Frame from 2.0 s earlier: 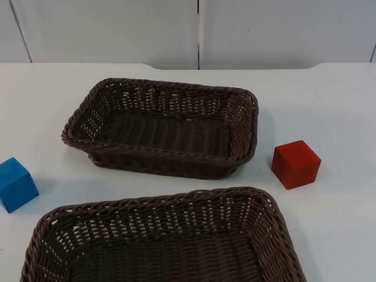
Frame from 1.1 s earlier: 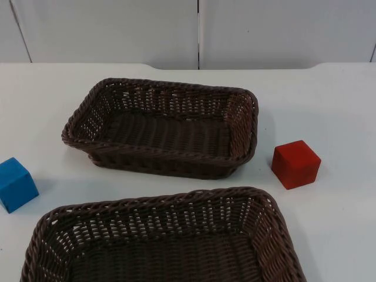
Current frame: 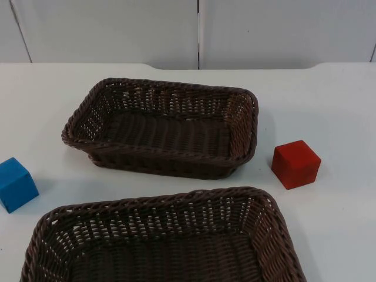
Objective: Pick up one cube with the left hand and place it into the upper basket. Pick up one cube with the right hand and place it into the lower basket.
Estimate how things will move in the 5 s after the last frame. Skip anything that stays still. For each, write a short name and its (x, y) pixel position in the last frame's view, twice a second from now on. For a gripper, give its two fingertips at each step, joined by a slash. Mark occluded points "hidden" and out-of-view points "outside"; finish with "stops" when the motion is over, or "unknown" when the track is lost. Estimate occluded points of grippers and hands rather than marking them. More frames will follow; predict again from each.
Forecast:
blue cube: (14, 184) (14, 184) (14, 184) (14, 184) (14, 184) (14, 184) (14, 184) (15, 184) (16, 184) (10, 136) (5, 56)
robot's left gripper: outside outside outside outside/(20, 107) outside/(34, 117) outside/(38, 143) outside/(40, 148) outside/(37, 155) outside/(29, 174) outside/(17, 132) outside/(9, 30)

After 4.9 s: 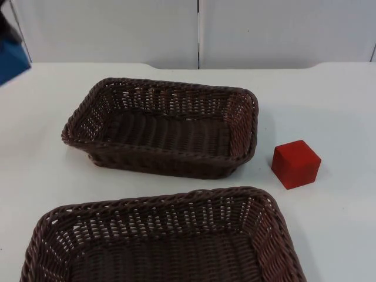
blue cube: (6, 60) (2, 39) (2, 45) (4, 52) (49, 53) (101, 57) (144, 73) (147, 98) (146, 112) (147, 121) (148, 126)
robot's left gripper: outside/(10, 43) outside/(3, 10) outside/(3, 25) outside/(9, 29) (22, 58)/(55, 51) (109, 50)/(137, 47) (139, 68)/(165, 67) (142, 90)/(167, 90) (142, 107)/(165, 108) (141, 121)/(165, 122) (138, 116)/(171, 117)

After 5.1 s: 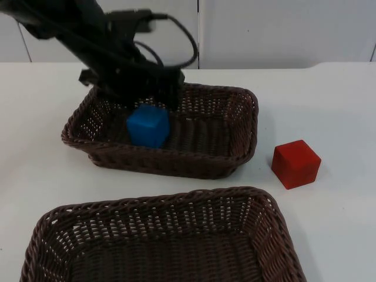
robot's left gripper: (138, 104)/(171, 105) (133, 38)/(170, 36) outside outside outside outside outside outside outside outside outside

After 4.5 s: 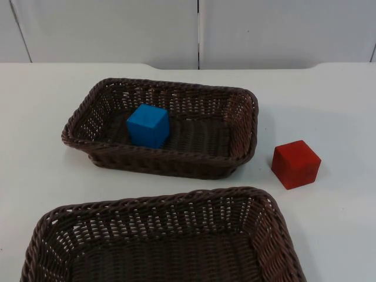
red cube: (296, 164) (296, 164) (296, 164) (296, 164) (296, 164) (296, 164) (296, 164) (296, 164) (296, 164) (297, 164) (310, 151)
robot's right gripper: outside outside outside outside outside (333, 129)/outside (309, 153)/(359, 131) (294, 169)/(340, 147) (269, 173)/(312, 154) (274, 174)/(317, 155) (290, 170)/(314, 159)

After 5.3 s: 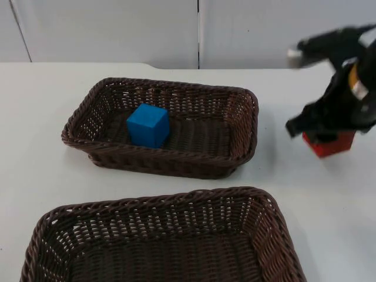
red cube: (329, 132) (343, 99) (356, 66) (302, 81) (243, 104) (228, 112) (213, 120) (193, 178) (163, 229) (166, 250) (170, 272)
robot's right gripper: (313, 139)/(340, 129) (360, 58)/outside (364, 61)/outside (289, 80)/(320, 63) (231, 113)/(262, 87) (216, 115)/(248, 89) (209, 131)/(240, 104) (189, 191)/(217, 163) (158, 240)/(183, 208) outside/(177, 250) outside/(182, 255)

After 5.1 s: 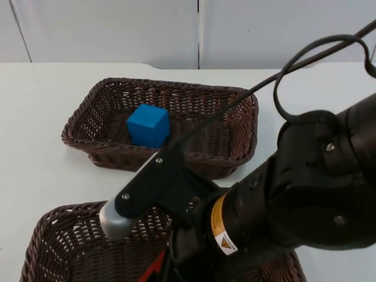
robot's right gripper: outside/(183, 253) (143, 237)/(178, 193) (159, 65)/(208, 29) (175, 59)/(223, 23) (246, 55)/(287, 15) outside outside outside outside outside outside

